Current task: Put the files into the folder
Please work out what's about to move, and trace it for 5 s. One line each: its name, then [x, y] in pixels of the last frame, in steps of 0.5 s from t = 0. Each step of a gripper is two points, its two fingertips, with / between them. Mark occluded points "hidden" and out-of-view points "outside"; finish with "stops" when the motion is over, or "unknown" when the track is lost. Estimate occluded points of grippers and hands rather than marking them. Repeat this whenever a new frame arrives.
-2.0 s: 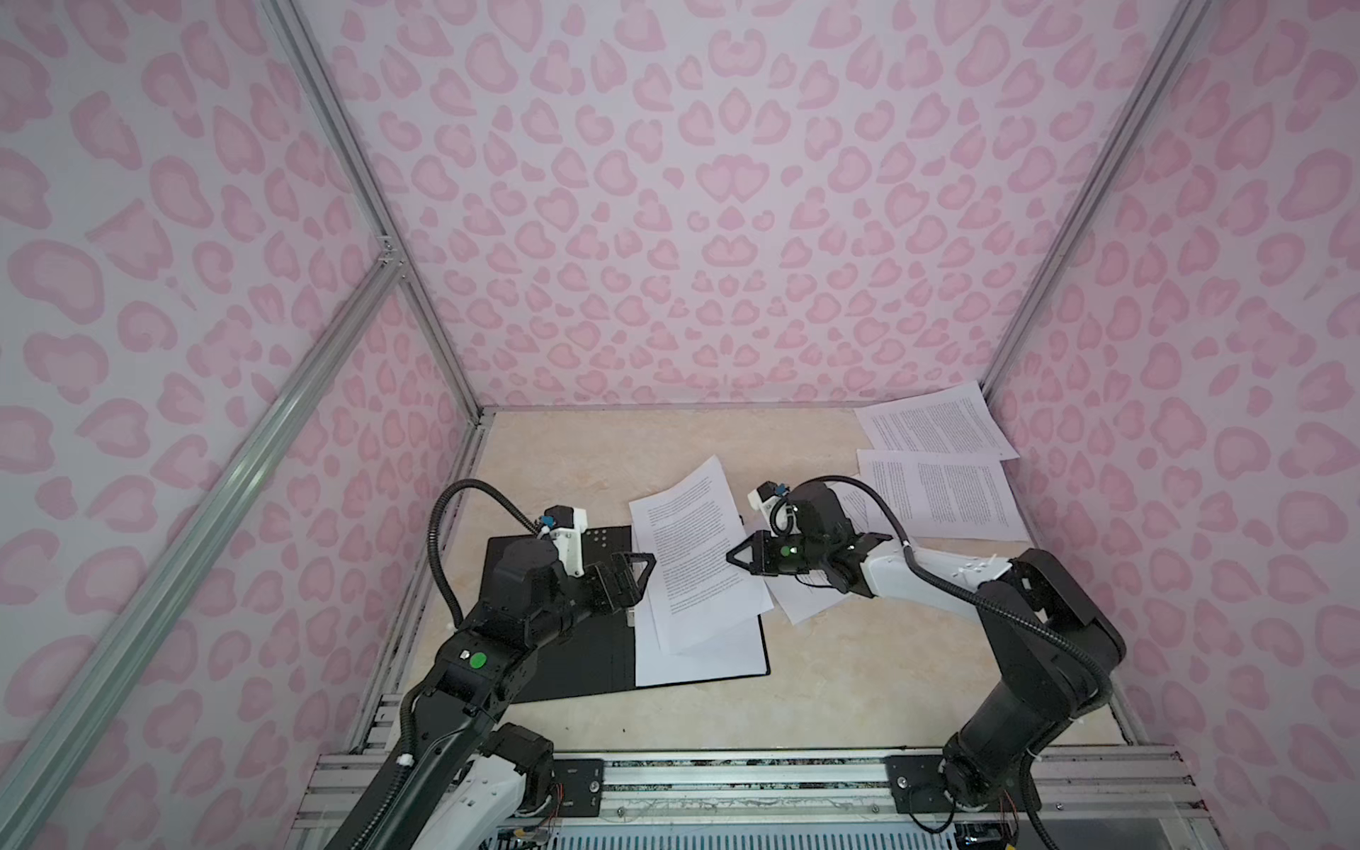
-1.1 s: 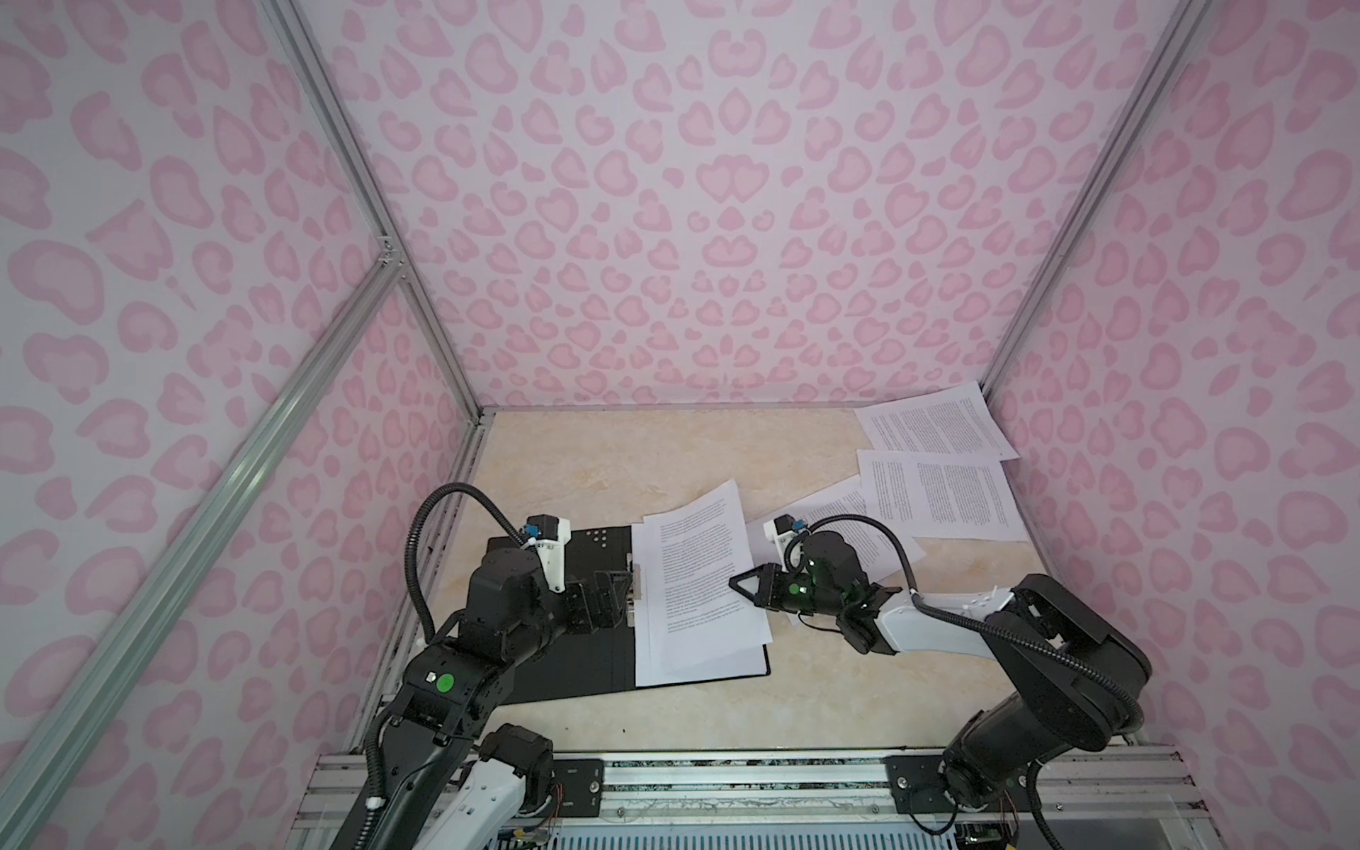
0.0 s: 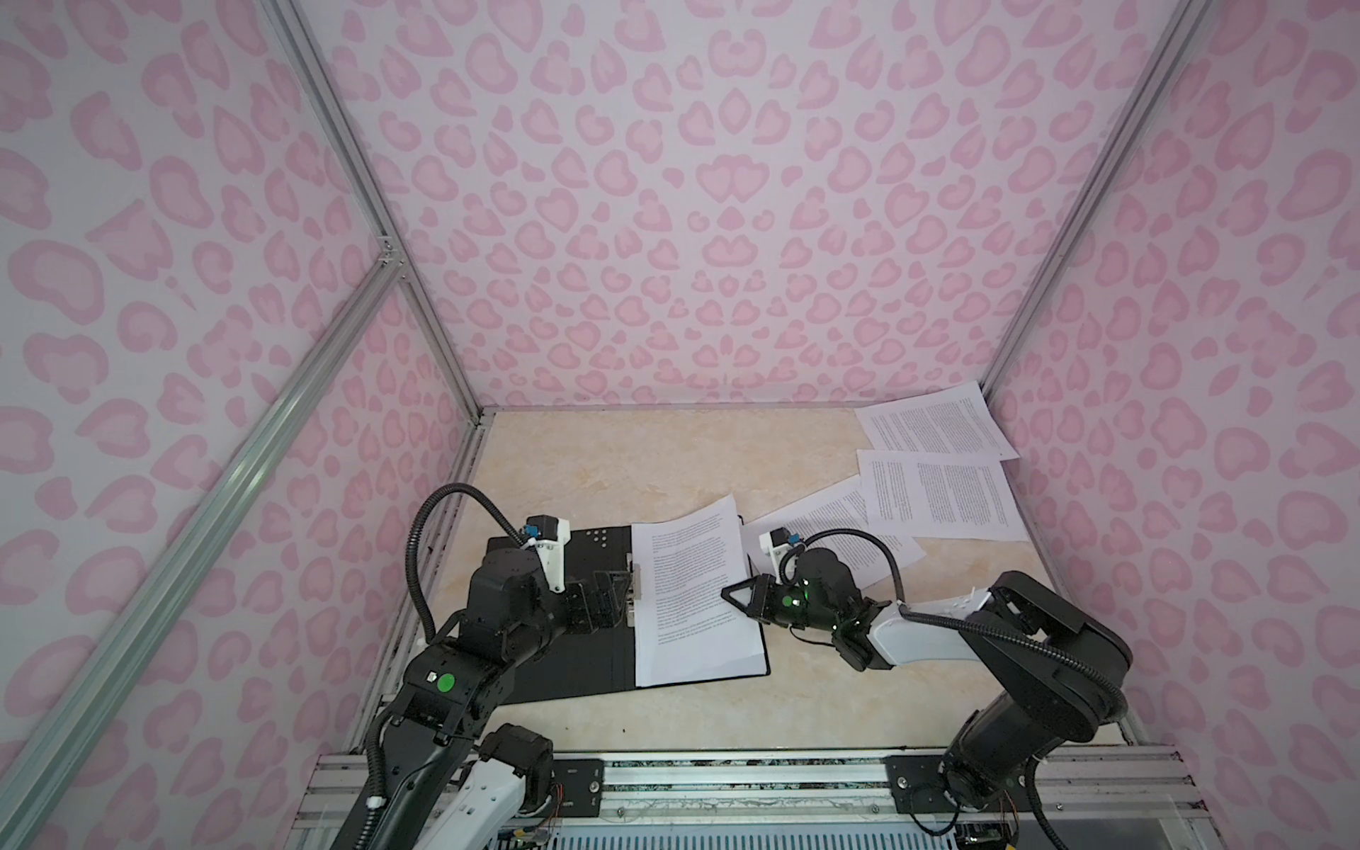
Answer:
robot's left gripper: [577, 580]/[629, 576] [577, 580]/[629, 576] [577, 580]/[629, 577] [577, 580]/[629, 577] [577, 580]/[629, 577] [577, 580]/[629, 577] [577, 581]/[629, 577] [576, 580]/[628, 577] [582, 582]/[632, 579] [732, 583]/[780, 593] [802, 581]/[850, 593]
robot's right gripper: [722, 592]/[723, 593] [722, 595]/[723, 596] [721, 596]/[722, 597] [719, 597]/[721, 599] [716, 594]/[731, 604] [711, 593]/[739, 607] [704, 598]/[735, 609] [709, 581]/[751, 584] [792, 544]/[841, 550] [862, 545]/[905, 565] [885, 546]/[924, 574]

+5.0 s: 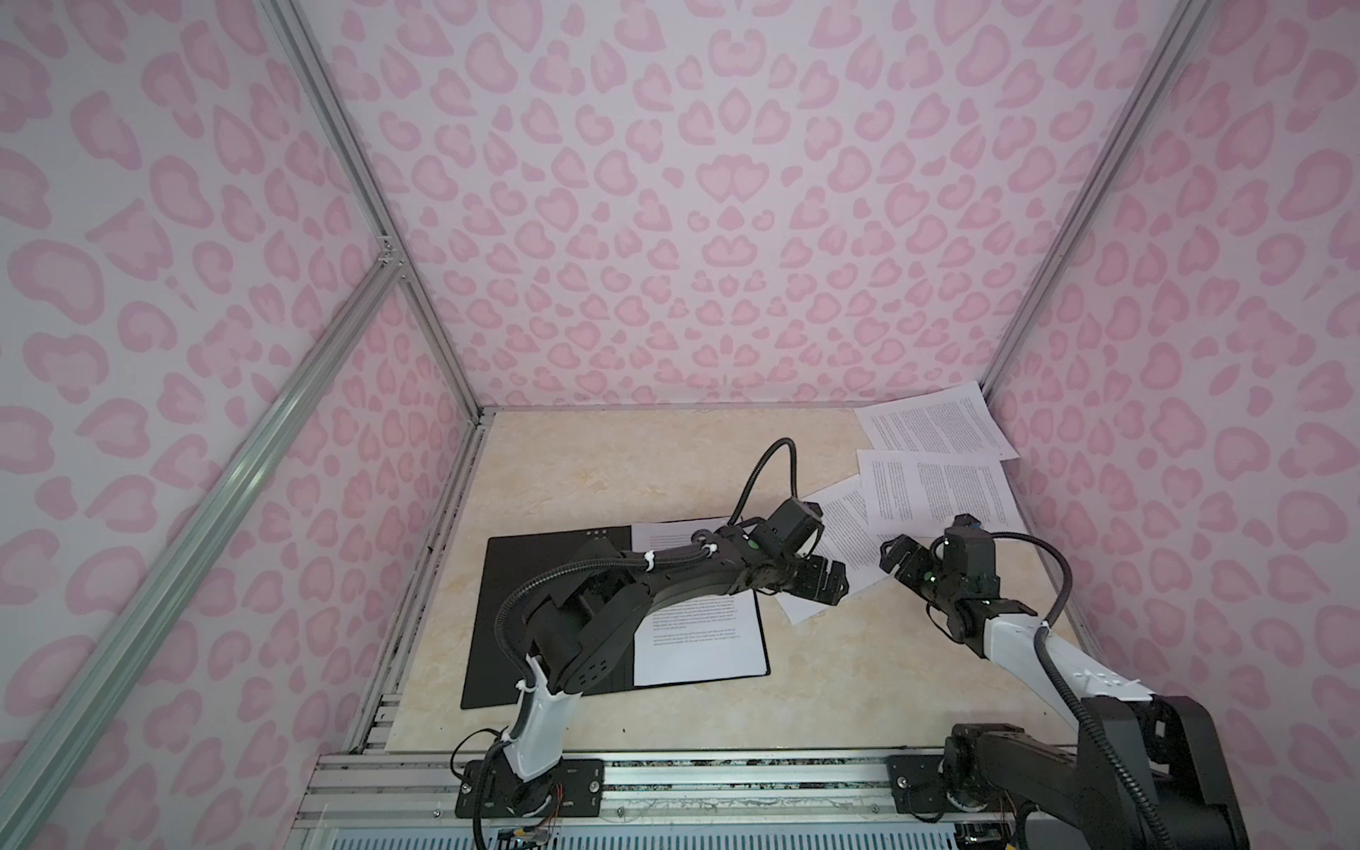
robot's left gripper: [802, 579]/[849, 591] [846, 610]/[894, 626] [855, 610]/[903, 626] [803, 584]/[849, 593] [810, 582]/[853, 593] [813, 582]/[855, 593] [816, 581]/[858, 593] [819, 581]/[861, 593] [820, 581]/[862, 593] [821, 579]/[862, 592] [811, 568]/[851, 590]
robot's right gripper: [884, 547]/[923, 574] [901, 547]/[937, 580] [910, 548]/[943, 582] [882, 550]/[913, 581] [868, 541]/[898, 570] [846, 540]/[872, 567] [839, 536]/[856, 562] [846, 522]/[861, 544] [859, 542]/[874, 558] [874, 557]/[875, 558] [873, 560]/[874, 561]

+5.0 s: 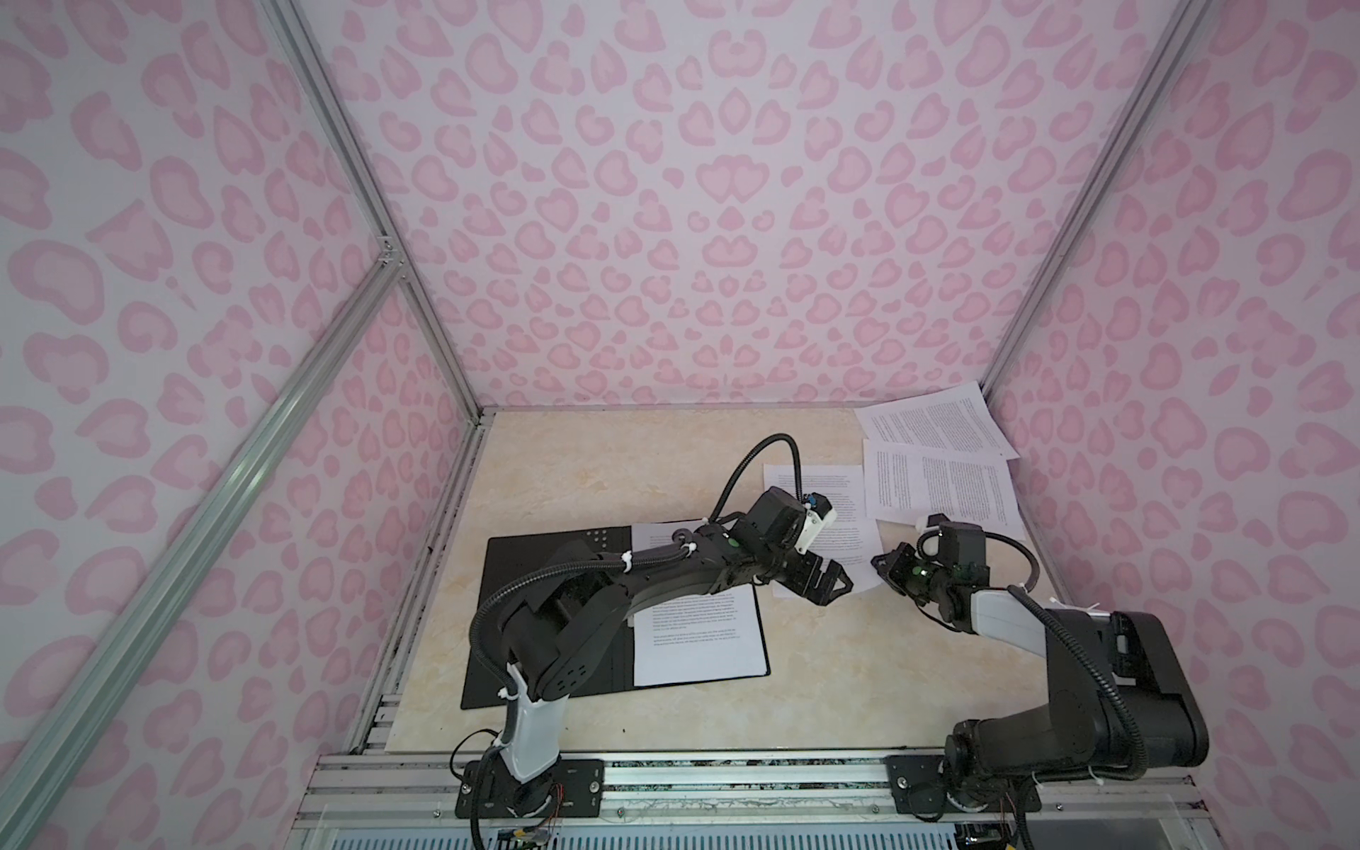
printed paper sheet: [822, 529] [822, 529] [827, 531] [867, 495] [767, 457] [719, 532] [705, 570] [699, 586] [694, 593] stops
robot's left gripper: [813, 565]/[853, 588] [781, 533]/[822, 573] [635, 551]/[686, 573] [560, 595]/[613, 589] stops
robot's right gripper: [873, 560]/[874, 561] [874, 559]/[875, 560] [870, 551]/[871, 552] [850, 490]/[852, 490] [743, 442]/[744, 443] [762, 530]/[764, 531] [753, 572]/[755, 572] [745, 589]/[746, 589] [733, 603]/[734, 603] [727, 610]/[728, 611] [728, 616]/[729, 616]

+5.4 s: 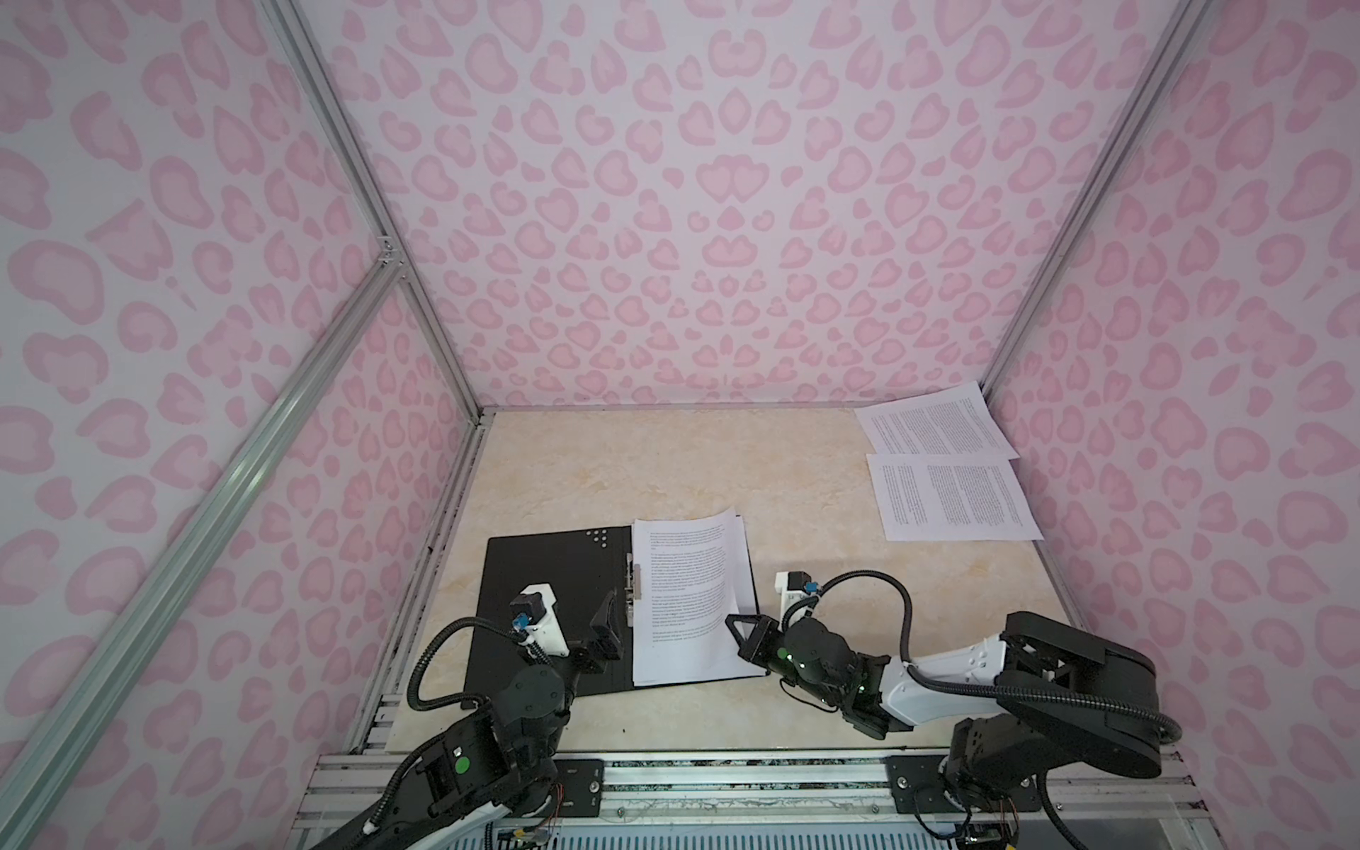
printed paper sheet: [952, 495] [952, 495] [952, 495] [952, 495] [952, 495] [952, 495] [943, 500] [903, 526] [884, 550] [865, 575] [865, 577]
robot's left gripper: [557, 598]/[612, 594] [557, 597]/[612, 593] [557, 597]/[612, 593] [557, 597]/[612, 593] [565, 596]/[620, 595] [577, 595]/[632, 597] [600, 595]/[654, 604] [606, 594]/[659, 605] [660, 602]/[708, 626] [777, 590]/[823, 616] [813, 595]/[857, 616]
robot's right gripper: [728, 618]/[729, 619] [725, 619]/[732, 622] [722, 621]/[741, 629] [756, 607]/[792, 621] [892, 516]/[935, 545] [877, 452]/[912, 479] [863, 467]/[897, 491] [818, 524]/[852, 544] [839, 537]/[877, 558] [828, 557]/[863, 577] [904, 519]/[935, 552]

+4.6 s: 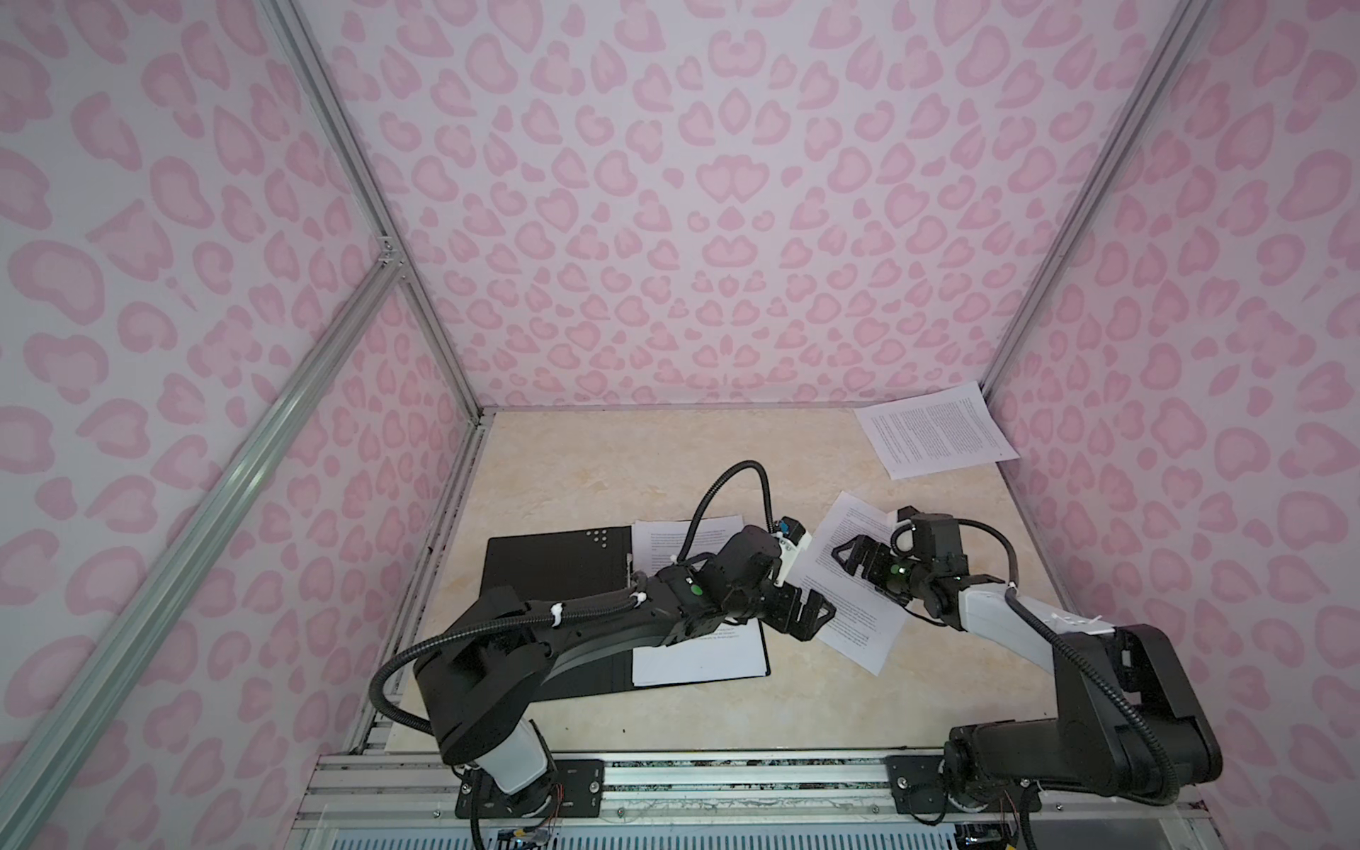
printed paper sheet: [861, 580] [866, 576] [871, 572] [869, 565] [868, 559] [865, 557] [863, 559] [865, 557] [796, 555] [727, 552] [710, 599]
robot's left gripper: [789, 588]/[835, 613] [814, 598]/[857, 618] [817, 598]/[858, 616] [824, 596]/[864, 613] [825, 594]/[864, 611] [824, 593]/[862, 610] [804, 591]/[841, 619] [775, 572]/[812, 615] [642, 526]/[694, 542] [570, 562]/[626, 563] [601, 557]/[660, 566]
robot's right gripper: [834, 552]/[868, 574] [914, 518]/[944, 553] [917, 514]/[947, 547] [894, 524]/[921, 556] [883, 541]/[903, 570] [894, 570]/[895, 571] [894, 573]/[895, 574] [893, 561]/[894, 562] [796, 521]/[798, 521] [767, 550]/[769, 550] [740, 588]/[741, 588]

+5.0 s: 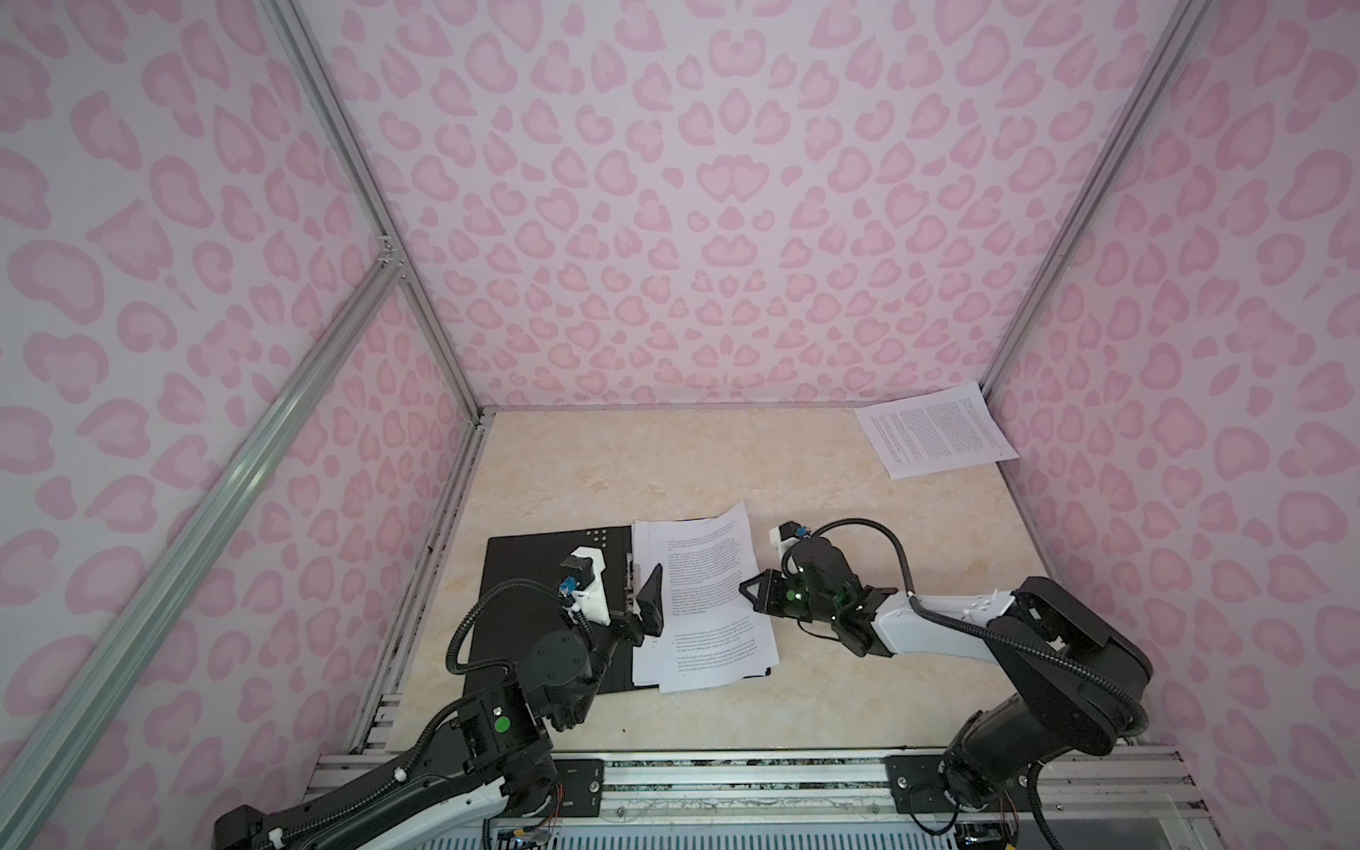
printed paper sheet: [935, 431] [935, 431] [935, 431] [935, 431] [935, 431] [935, 431] [935, 431] [935, 431] [935, 431] [931, 436] [894, 489]
robot's left gripper: [601, 557]/[660, 566] [606, 558]/[665, 568] [609, 557]/[668, 568] [610, 557]/[669, 569] [611, 557]/[670, 569] [611, 557]/[670, 569] [614, 557]/[673, 570] [625, 559]/[683, 575] [643, 560]/[700, 581] stops
robot's right gripper: [740, 588]/[741, 588] [729, 582]/[730, 582] [722, 579]/[723, 580] [718, 581]/[720, 582] [716, 584]/[724, 589] [713, 578]/[747, 590] [771, 536]/[819, 541] [870, 463]/[911, 485] [871, 423]/[905, 445] [861, 432]/[894, 455] [840, 501]/[872, 527]

